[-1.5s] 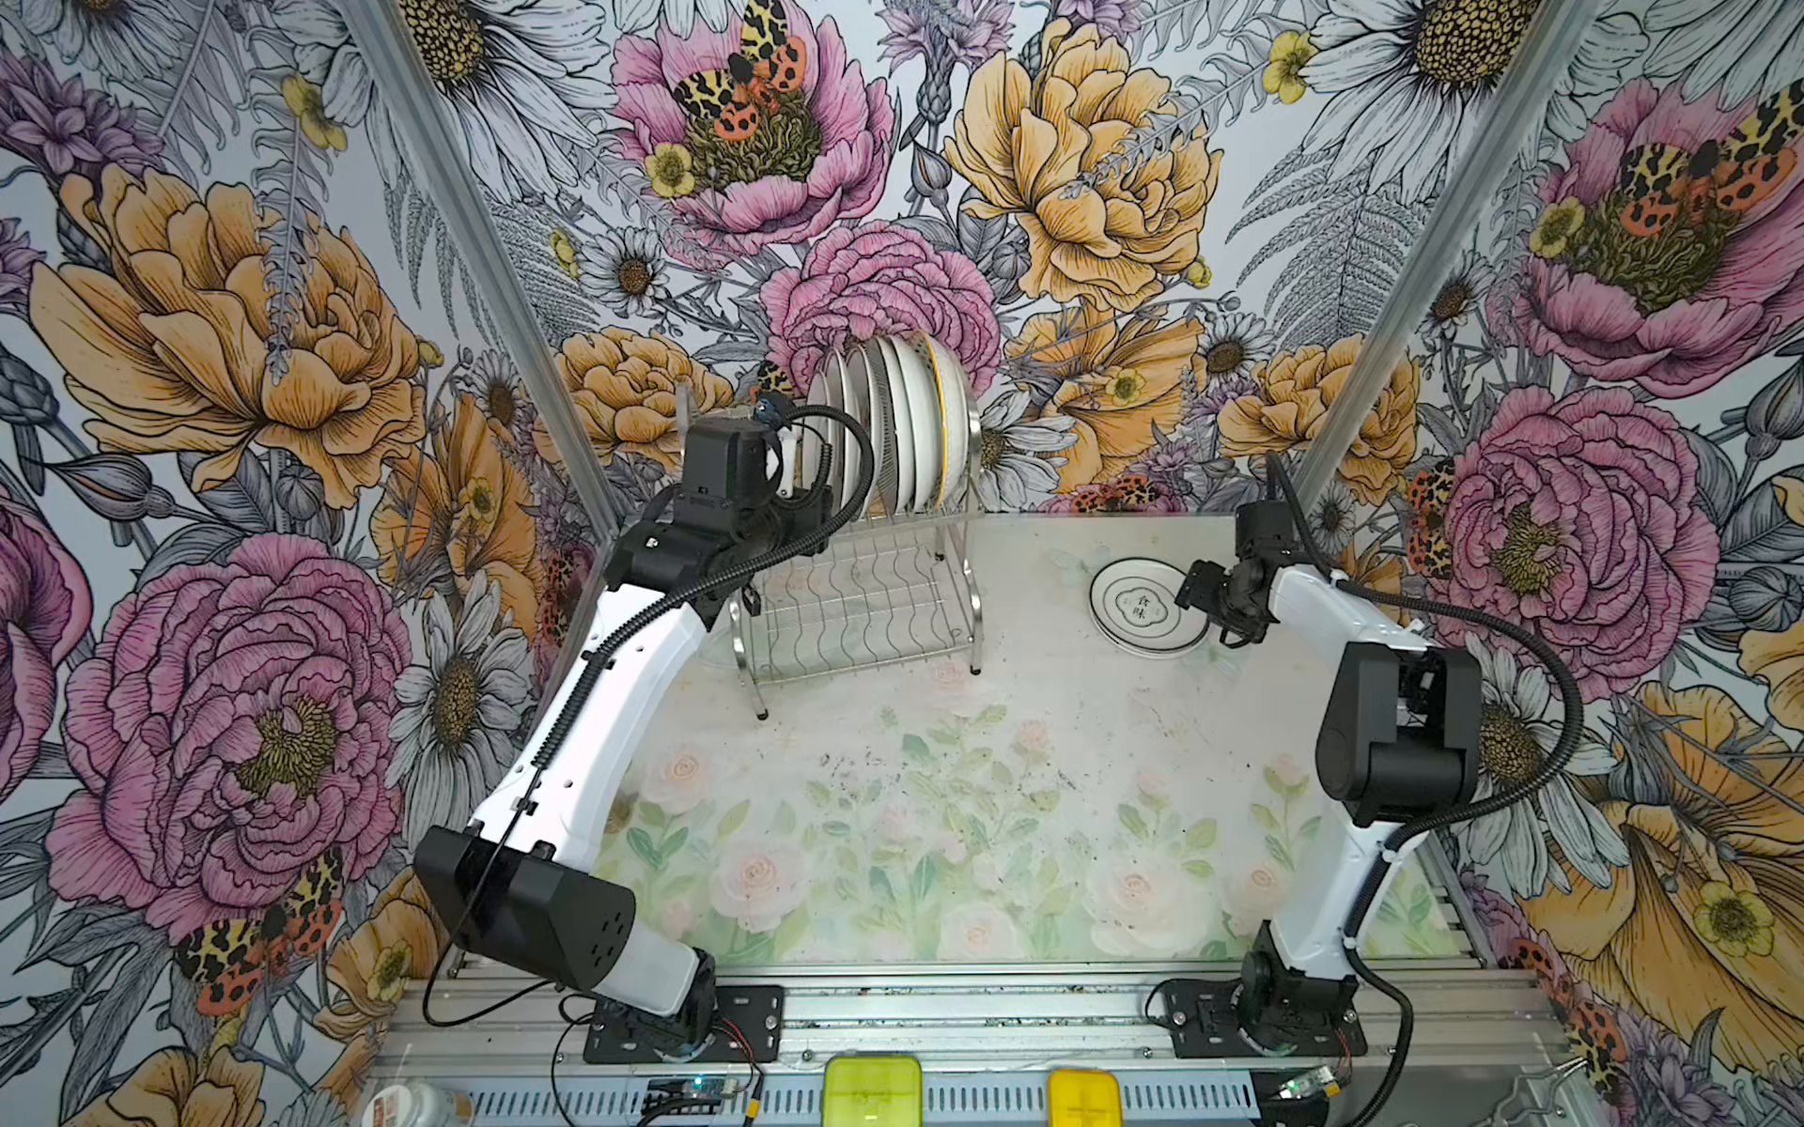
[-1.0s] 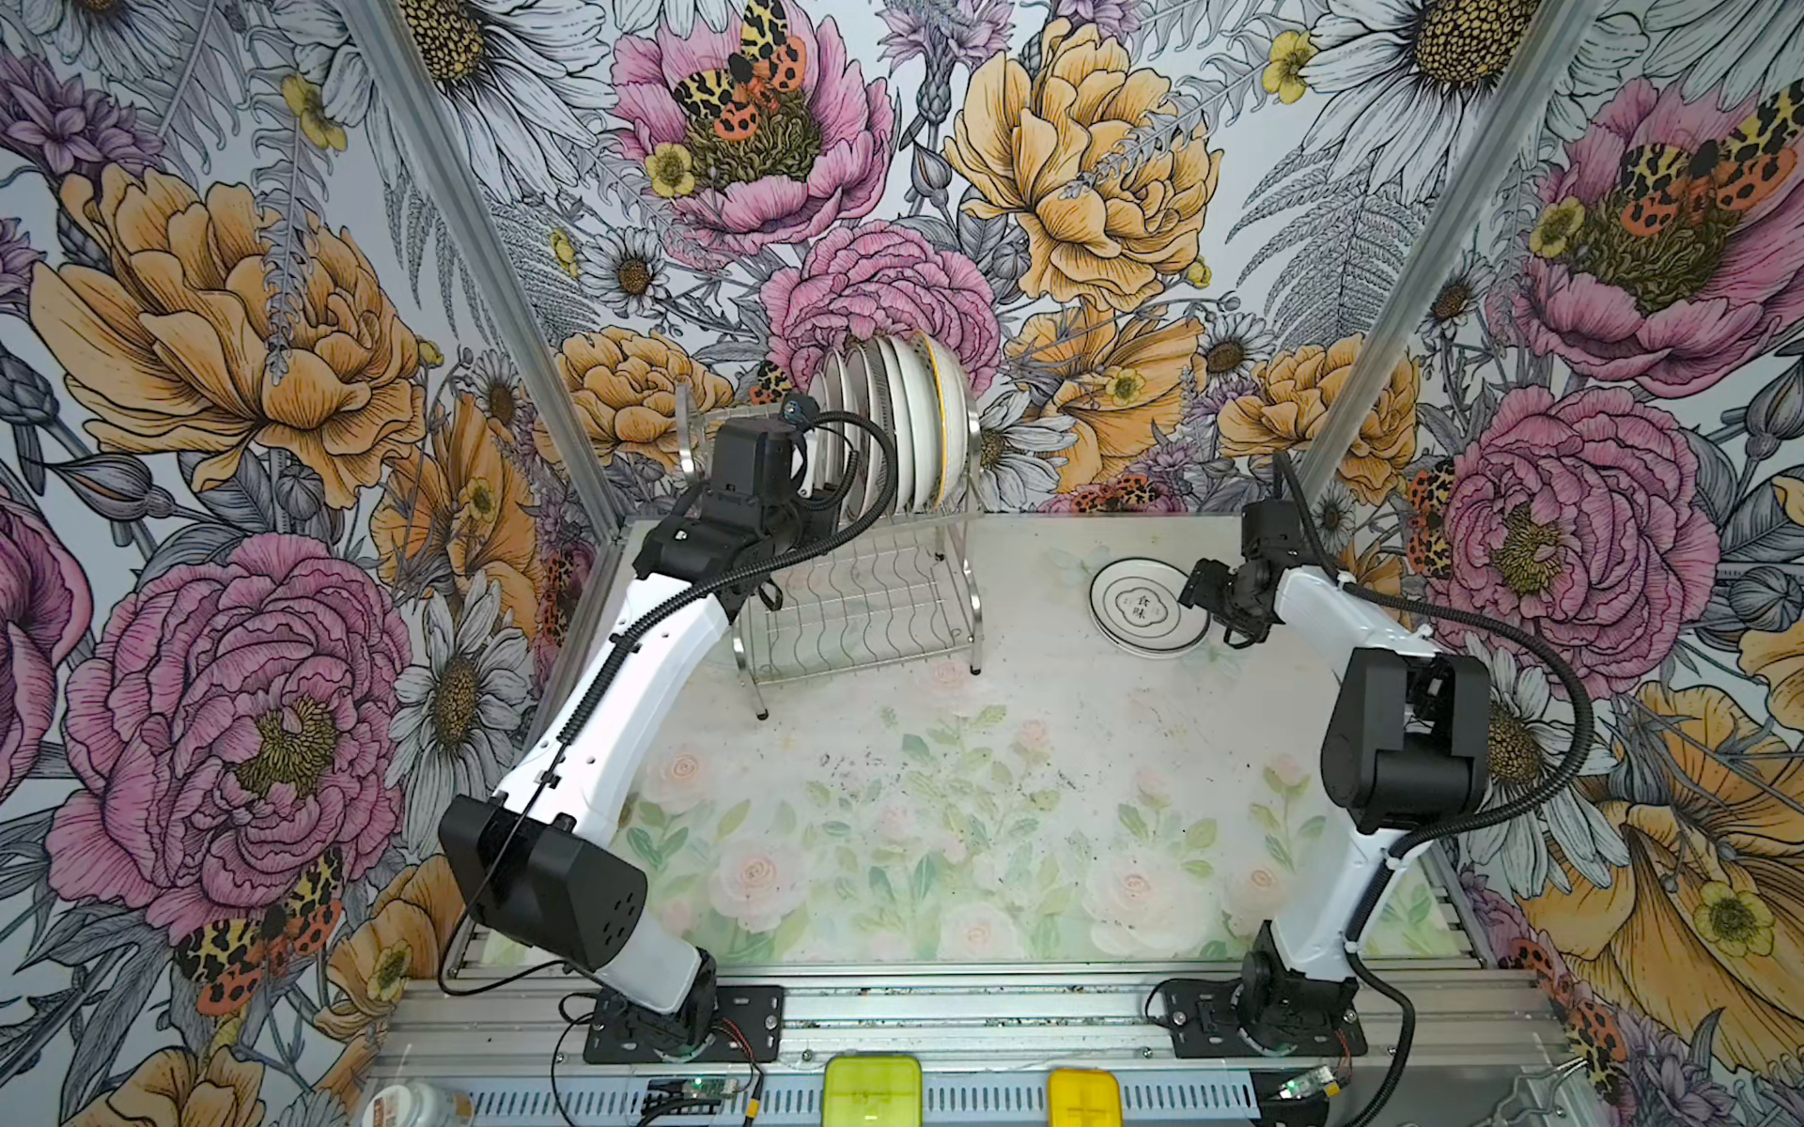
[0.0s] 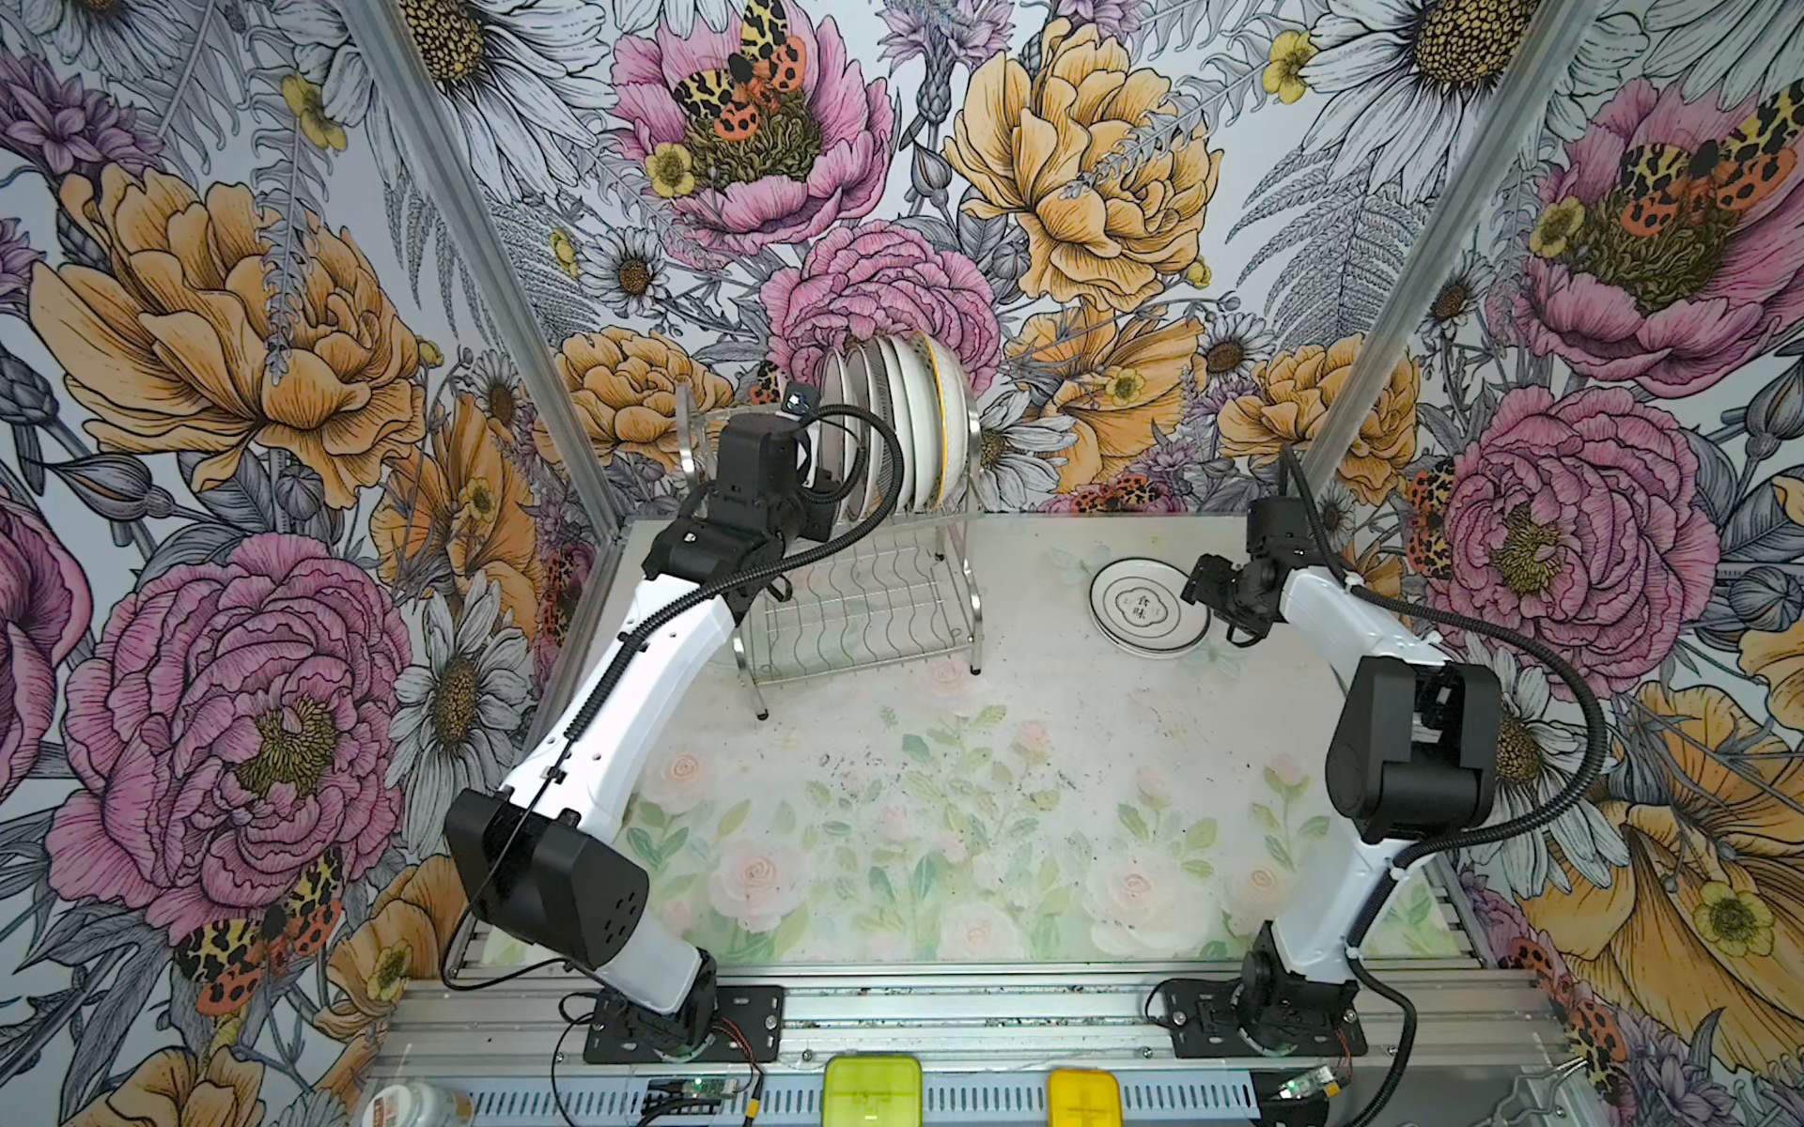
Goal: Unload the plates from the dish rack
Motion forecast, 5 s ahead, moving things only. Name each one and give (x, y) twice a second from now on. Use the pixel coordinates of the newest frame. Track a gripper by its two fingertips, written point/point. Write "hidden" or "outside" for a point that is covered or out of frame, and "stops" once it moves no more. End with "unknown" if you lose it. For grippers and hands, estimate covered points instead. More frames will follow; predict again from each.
small white plate with dark rim: (809, 448) (807, 447) (805, 446) (803, 445) (802, 428) (801, 410) (826, 420) (926, 510) (1006, 586) (1063, 633) (1077, 614)
robot's left gripper: (792, 471)/(819, 478) (802, 474)/(816, 477) (811, 475)/(820, 478) (814, 474)/(822, 477) (798, 463)/(805, 465) (789, 450)/(797, 452) (820, 475)/(829, 478) (936, 588)/(943, 593) (1023, 670)/(1028, 676) (1053, 682)/(1056, 687) (1065, 653)/(1067, 659)
robot's right gripper: (1189, 591)/(1234, 614) (1189, 590)/(1233, 613) (1189, 590)/(1233, 613) (1187, 589)/(1231, 613) (1187, 589)/(1231, 612) (1190, 581)/(1235, 605) (1212, 558)/(1259, 587) (1210, 591)/(1250, 626) (1204, 601)/(1228, 640) (1176, 580)/(1192, 613) (1159, 566)/(1177, 597)

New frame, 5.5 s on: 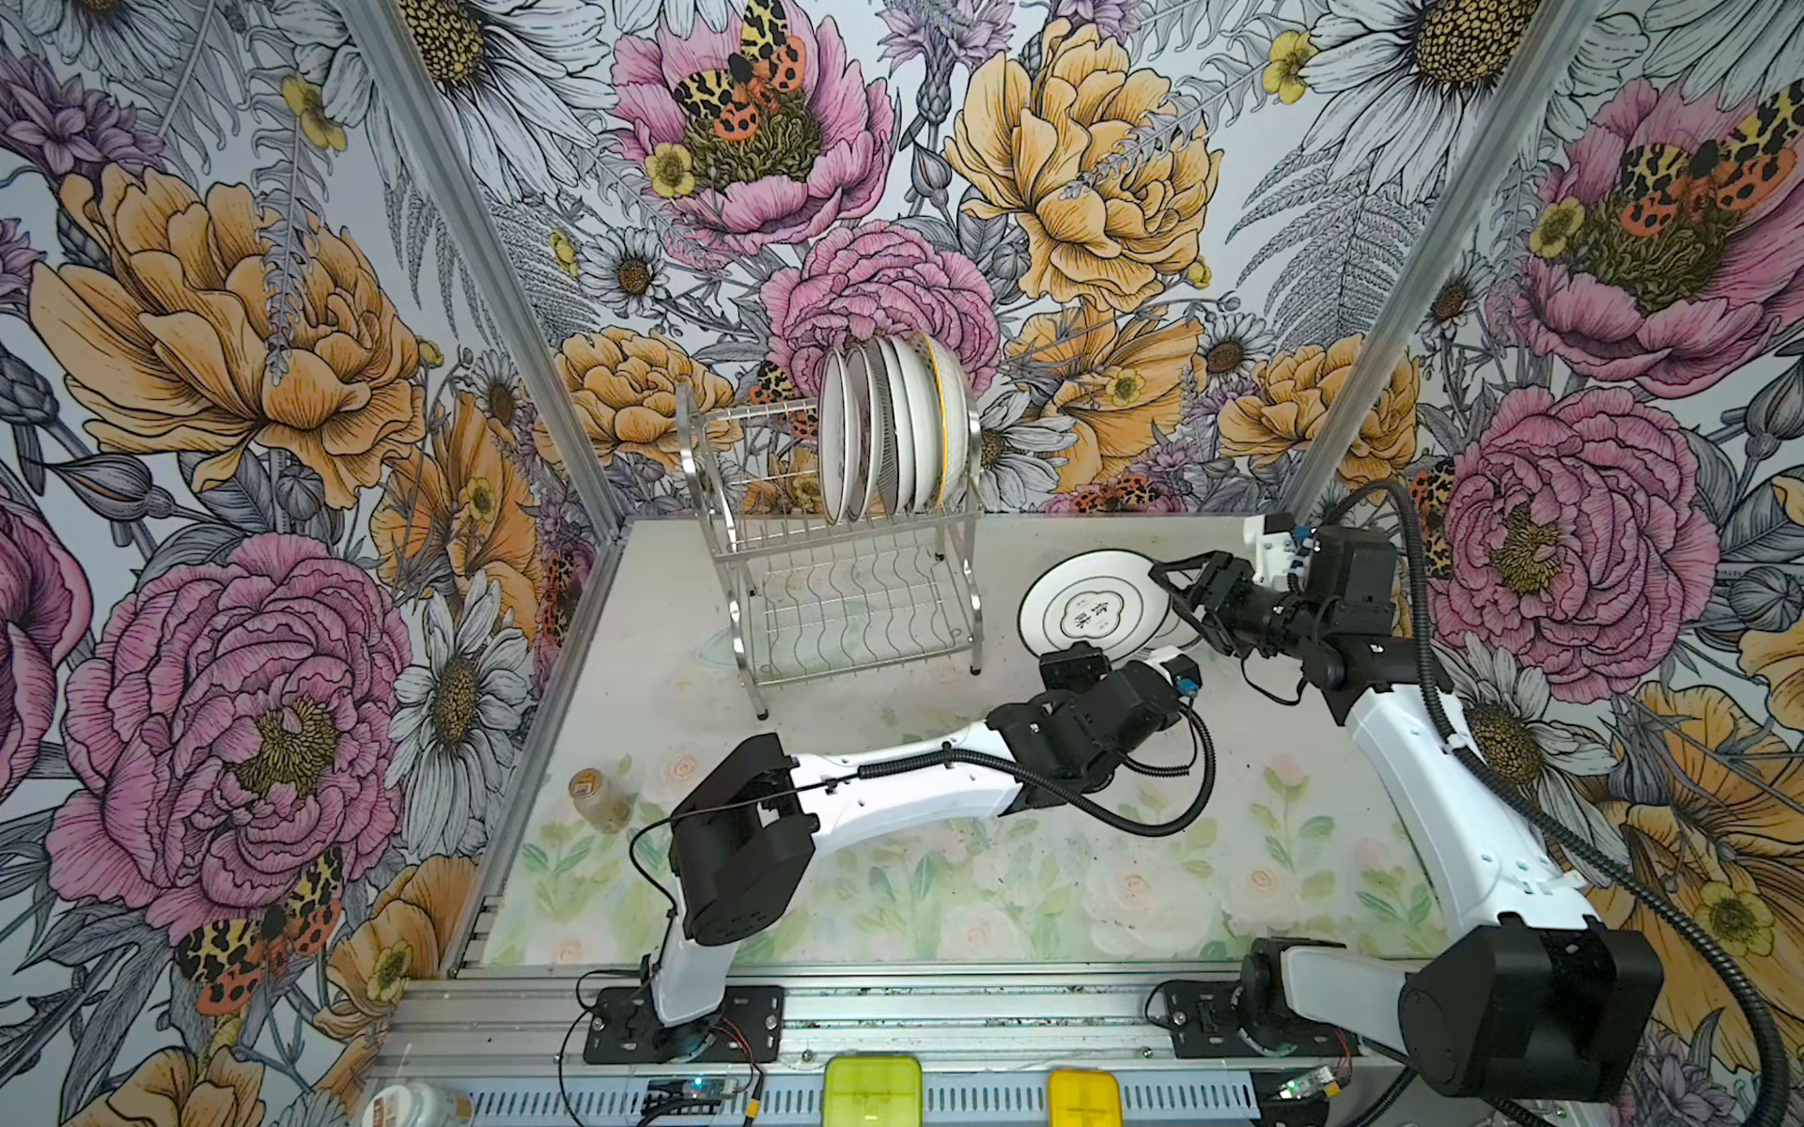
small white plate with dark rim: (1094, 606) (1099, 592) (1103, 590) (1109, 581) (1132, 550) (1173, 516) (1170, 547) (1167, 578) (1164, 592) stops
robot's left gripper: (1081, 643)/(1083, 648) (1087, 628)/(1088, 634) (1090, 631)/(1091, 638) (1090, 614)/(1100, 643) (1080, 607)/(1096, 648) (1001, 585)/(1030, 630) (892, 570)/(953, 610) (798, 577)/(877, 596) (758, 579)/(847, 586) (740, 585)/(828, 584) (738, 585)/(827, 583)
robot's right gripper: (1151, 571)/(1171, 600) (1142, 588)/(1156, 606) (1147, 598)/(1151, 604) (1152, 598)/(1154, 600) (1169, 568)/(1171, 571) (1216, 527)/(1217, 530) (1210, 557)/(1211, 561) (1203, 588)/(1205, 591) (1200, 600)/(1201, 603) (1196, 602)/(1199, 607) (1191, 615)/(1203, 634)

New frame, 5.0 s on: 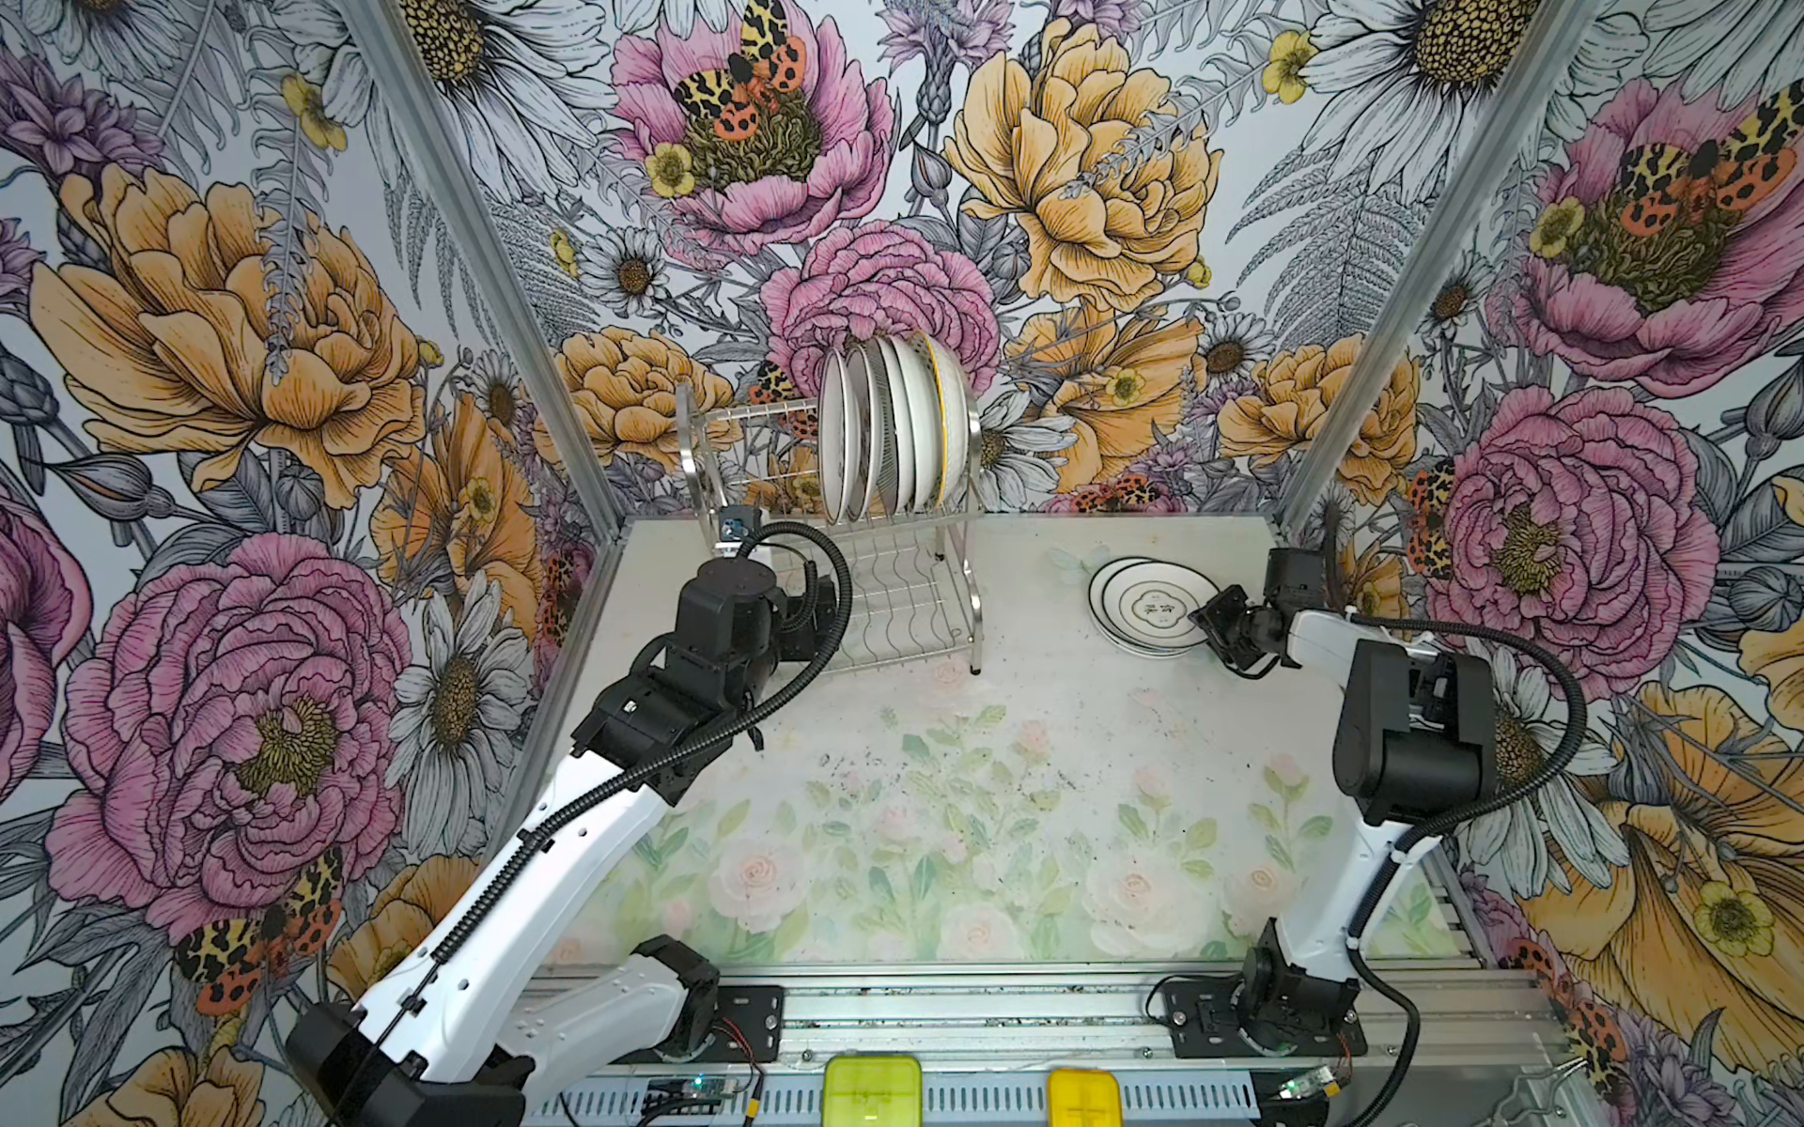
robot's left gripper: (738, 585)/(827, 583) (738, 585)/(827, 583) (736, 585)/(824, 583) (731, 591)/(819, 588) (725, 593)/(813, 589) (723, 588)/(811, 583) (752, 560)/(839, 558) (735, 524)/(823, 511) (759, 508)/(845, 505) (791, 490)/(853, 491) (805, 476)/(856, 479)
robot's right gripper: (1191, 615)/(1203, 634) (1180, 621)/(1207, 651) (1172, 595)/(1213, 624) (1174, 604)/(1220, 630) (1162, 605)/(1208, 628) (1161, 605)/(1207, 628) (1166, 565)/(1226, 598) (1166, 544)/(1230, 577) (1159, 577)/(1224, 606) stops

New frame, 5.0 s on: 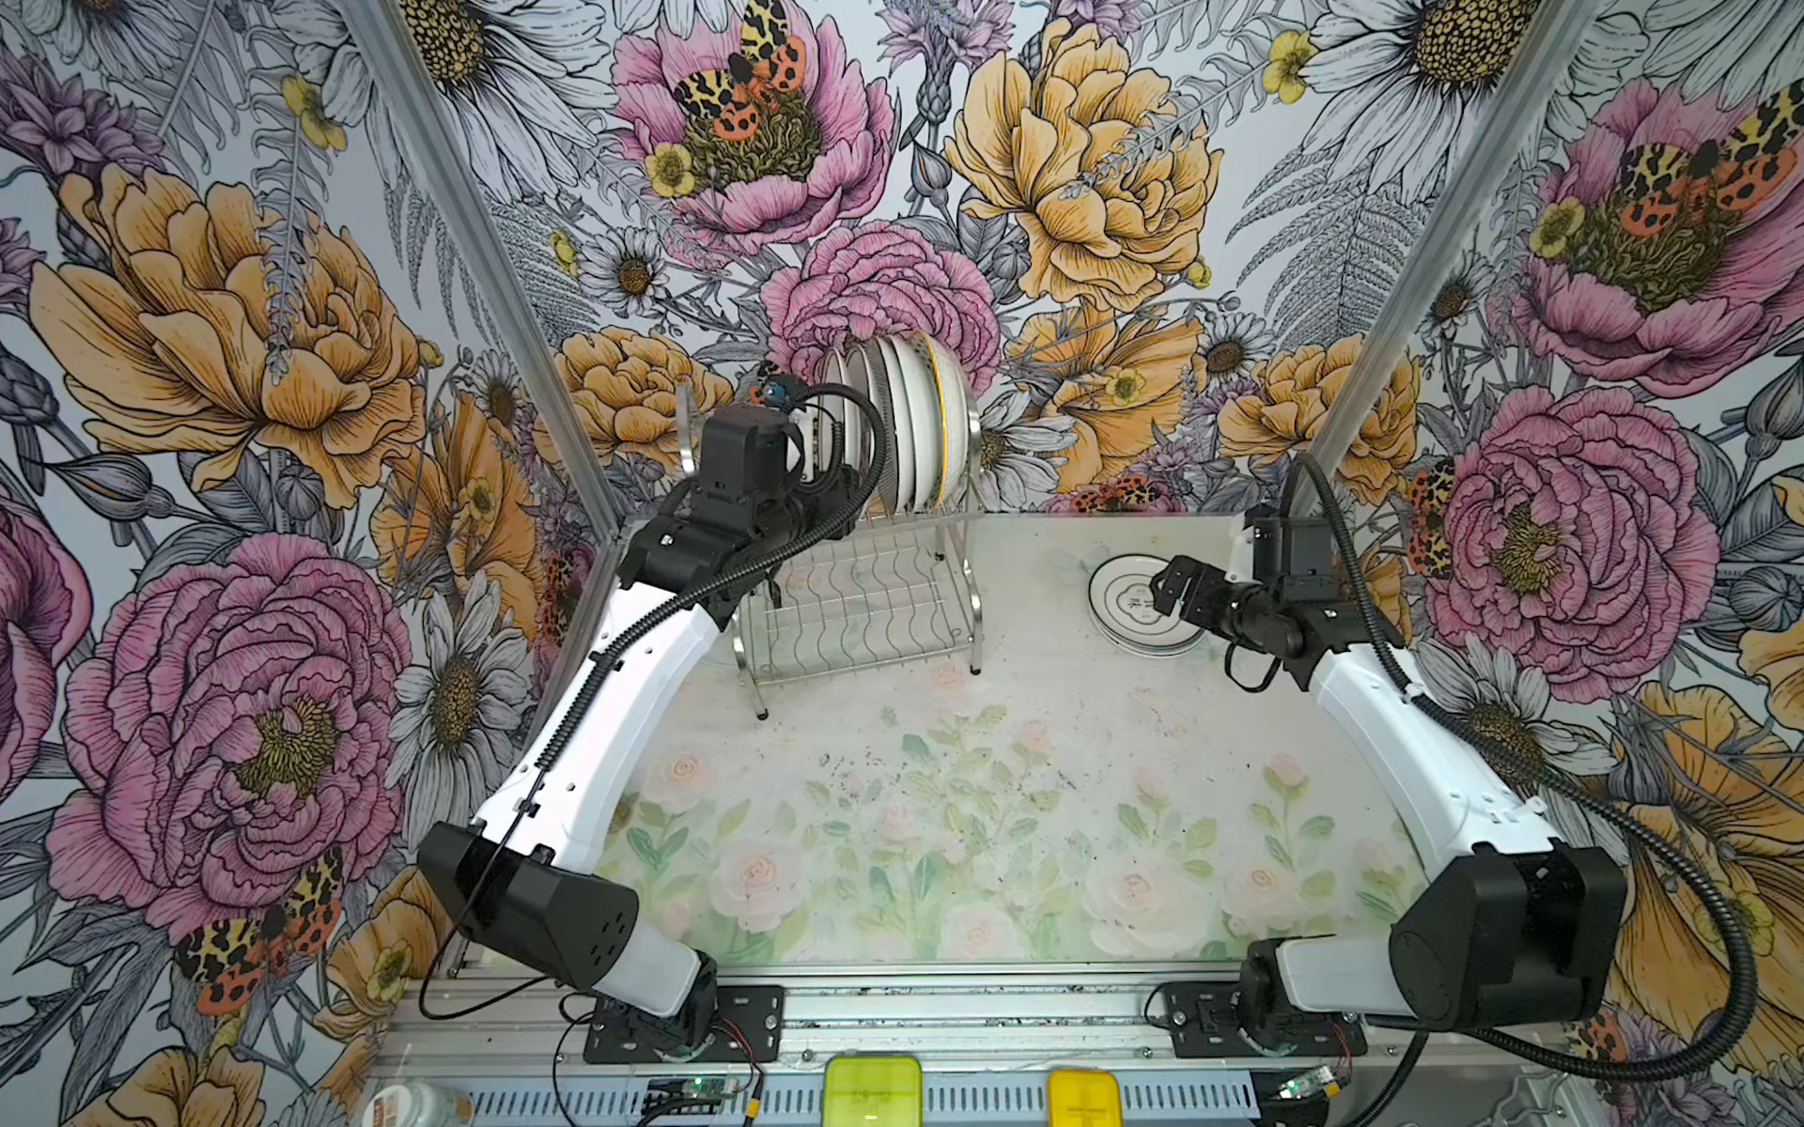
white plate with red characters: (834, 434) (834, 434) (834, 434) (834, 434) (828, 434) (828, 432) (817, 423) (800, 409) (843, 392) (930, 448) (999, 545)
robot's left gripper: (805, 476)/(856, 479) (813, 471)/(852, 475) (819, 469)/(853, 474) (815, 465)/(843, 470) (830, 467)/(844, 470) (844, 471)/(851, 473) (841, 462)/(848, 464) (823, 449)/(830, 451) (871, 448)/(878, 452) (935, 518)/(943, 523) (1011, 618)/(1016, 624)
robot's right gripper: (1156, 582)/(1222, 609) (1151, 585)/(1216, 612) (1151, 585)/(1215, 612) (1148, 585)/(1211, 612) (1148, 585)/(1210, 612) (1149, 585)/(1211, 612) (1149, 585)/(1211, 612) (1149, 585)/(1210, 612) (1154, 575)/(1216, 601) (1181, 556)/(1233, 590) (1190, 549)/(1223, 589)

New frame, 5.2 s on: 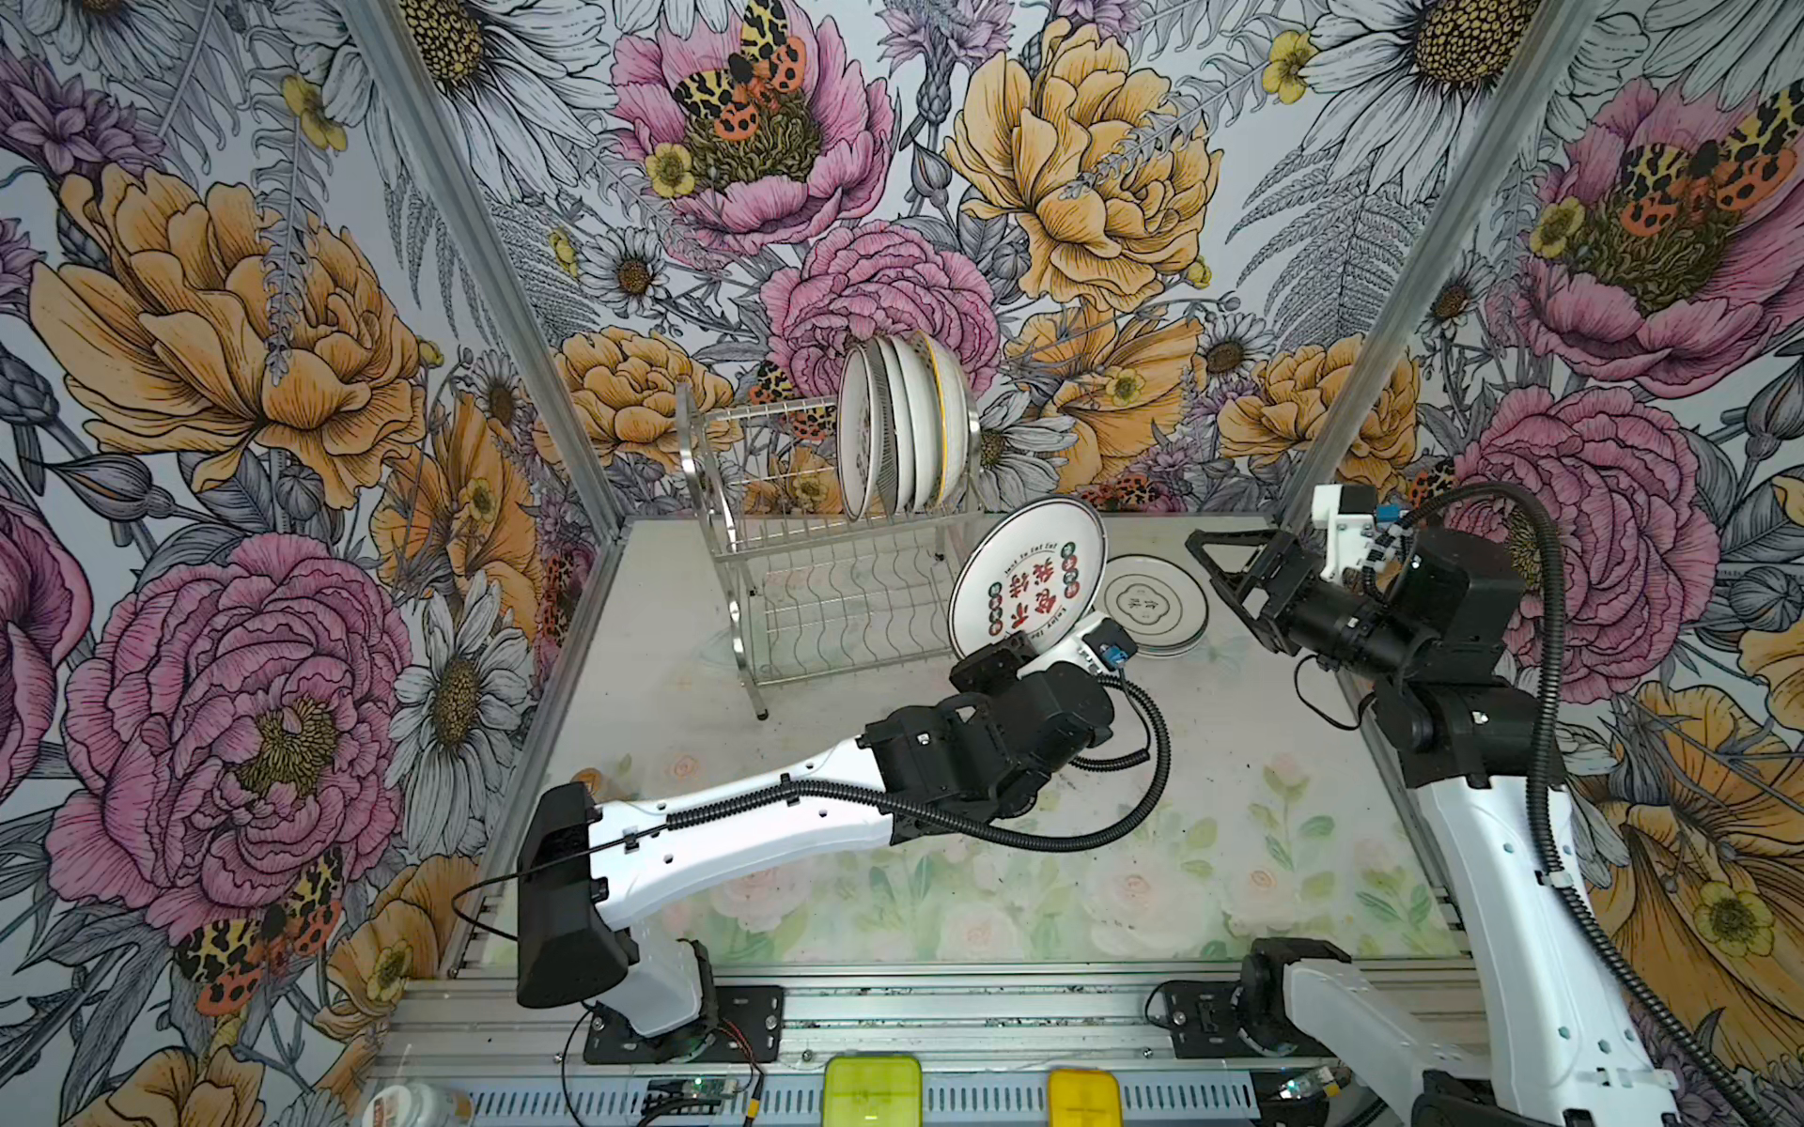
white plate with red characters: (1026, 583) (1018, 586) (1009, 589) (1018, 597) (1032, 599) (1046, 603) (1054, 596) (1079, 585) (1158, 578) (1243, 622) (1251, 660)
robot's left gripper: (1018, 635)/(1023, 640) (1007, 637)/(1011, 642) (1007, 636)/(1011, 641) (1011, 642)/(1015, 647) (1023, 645)/(1026, 650) (1032, 644)/(1035, 649) (1036, 625)/(1049, 653) (1058, 620)/(1078, 657) (1076, 627)/(1104, 671) (1014, 588)/(1062, 632) (885, 582)/(956, 613)
robot's right gripper: (1191, 539)/(1214, 577) (1121, 545)/(1141, 576) (1084, 551)/(1106, 577) (1092, 540)/(1115, 563) (1066, 570)/(1086, 587) (1072, 597)/(1083, 607) (1094, 594)/(1097, 596) (1113, 588)/(1117, 591) (1211, 575)/(1214, 579) (1293, 627)/(1295, 632) (1289, 699)/(1291, 704)

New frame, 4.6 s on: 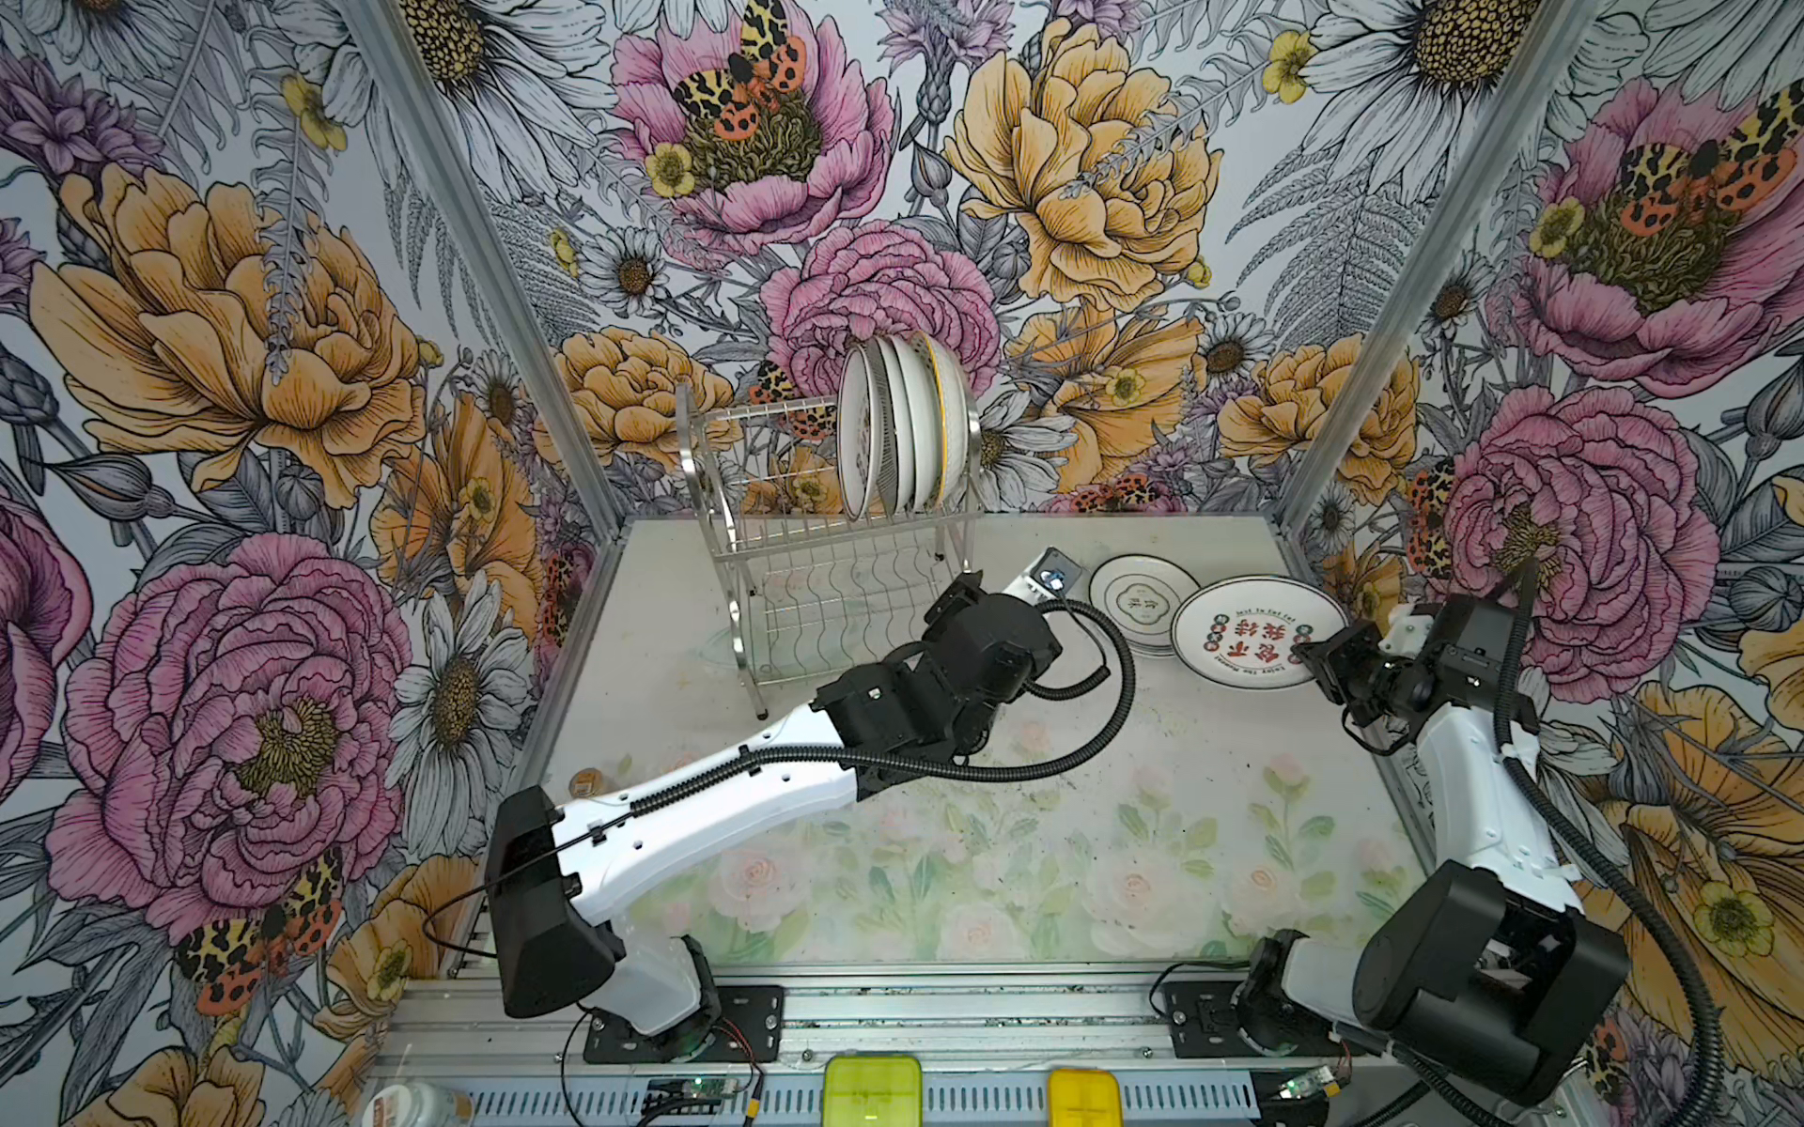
white plate with red characters: (1260, 631) (1249, 668) (1237, 704) stops
robot's left gripper: (983, 578)/(1038, 621) (856, 580)/(930, 606) (781, 592)/(866, 603) (774, 596)/(863, 606) (771, 595)/(859, 605) (764, 596)/(852, 604) (748, 587)/(838, 593) (748, 557)/(840, 562) (808, 518)/(889, 540) (806, 486)/(876, 504) (828, 479)/(882, 493)
robot's right gripper: (1299, 648)/(1302, 653) (1285, 706)/(1287, 711) (1275, 721)/(1278, 726) (1276, 714)/(1279, 719) (1275, 717)/(1286, 739) (1274, 718)/(1292, 753) (1285, 714)/(1314, 762) (1304, 705)/(1353, 769) (1288, 653)/(1342, 712) (1279, 646)/(1332, 704) (1276, 641)/(1329, 698)

